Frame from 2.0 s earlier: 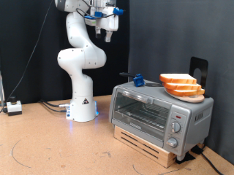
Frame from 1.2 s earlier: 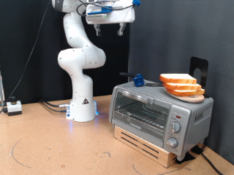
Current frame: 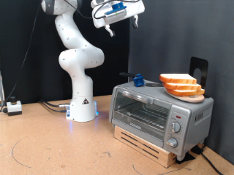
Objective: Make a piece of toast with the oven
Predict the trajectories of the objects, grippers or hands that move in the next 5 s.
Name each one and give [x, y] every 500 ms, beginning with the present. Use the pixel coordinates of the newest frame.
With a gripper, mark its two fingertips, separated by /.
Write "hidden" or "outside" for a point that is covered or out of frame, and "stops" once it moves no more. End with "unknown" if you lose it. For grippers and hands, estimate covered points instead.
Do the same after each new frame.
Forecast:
gripper: [115, 35]/[134, 28] [120, 38]/[135, 31] [119, 44]/[133, 35] [118, 59]/[132, 50] [116, 64]/[130, 54] [117, 65]/[131, 55] [115, 74]/[129, 65] [115, 85]/[130, 76] [117, 91]/[131, 83] [116, 99]/[130, 91] [113, 103]/[128, 95]

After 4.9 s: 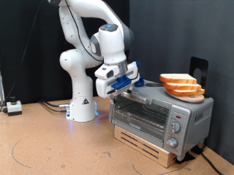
glass oven door with gray handle: [139, 114] [136, 116] [133, 120] [125, 133] [120, 142] [120, 144] stops
gripper: [115, 102]/[129, 94] [106, 110]/[122, 103] [100, 114]/[117, 107] [88, 123]/[107, 117] [80, 133]/[101, 129] [73, 143]/[94, 138] [85, 139]/[104, 130] [97, 121]/[114, 109] [98, 101]/[113, 87] [84, 84]/[101, 72] [91, 78]/[104, 66]

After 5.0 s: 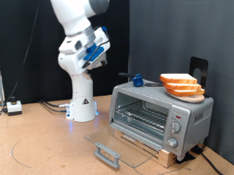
gripper: [91, 78]/[104, 66] [106, 63]/[111, 53] [112, 58]/[114, 49] [121, 51]/[119, 44] [126, 51]/[124, 46] [129, 49]/[125, 44] [130, 46]/[126, 42] [133, 54]/[129, 50] [135, 60]/[131, 57] [136, 70]/[132, 65] [138, 76]/[134, 70]

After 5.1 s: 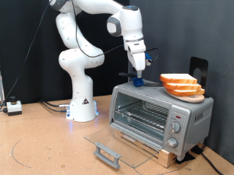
black spatula with blue grip block: [140, 81] [140, 81] [140, 81] [140, 81] [140, 81] [140, 81] [140, 81] [140, 81] [139, 80] [139, 80] [141, 75]
gripper: [139, 76]/[135, 71] [141, 78]/[137, 72] [140, 80]/[136, 74] [139, 81]/[136, 75] [138, 82]/[135, 76] [140, 81]/[136, 76] [139, 82]/[135, 77] [138, 83]/[135, 78] [137, 82]/[135, 79] [137, 82]/[136, 79] [140, 78]/[138, 75]

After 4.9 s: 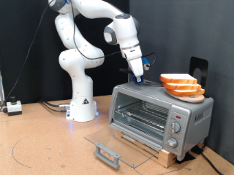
black spatula with blue grip block: [140, 77] [142, 65] [136, 62] [126, 63] [116, 63] [106, 65] [99, 69] [107, 68] [118, 68] [125, 70] [133, 70]
gripper: [139, 80]/[137, 77] [140, 67]/[139, 65] [134, 65]/[132, 62] [134, 57]/[132, 55] [118, 59]/[118, 57] [102, 66]/[103, 64] [95, 71]/[97, 68] [104, 70]/[105, 67] [115, 70]/[116, 67] [121, 72]/[122, 70] [130, 74]/[130, 72]

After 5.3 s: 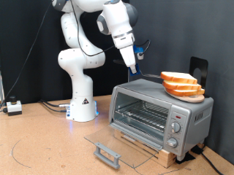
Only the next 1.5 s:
black spatula with blue grip block: [138, 70] [143, 72] [147, 73] [150, 74]
gripper: [134, 72]/[134, 70] [137, 71]/[137, 69] [142, 74]/[142, 72] [150, 77]/[150, 75]

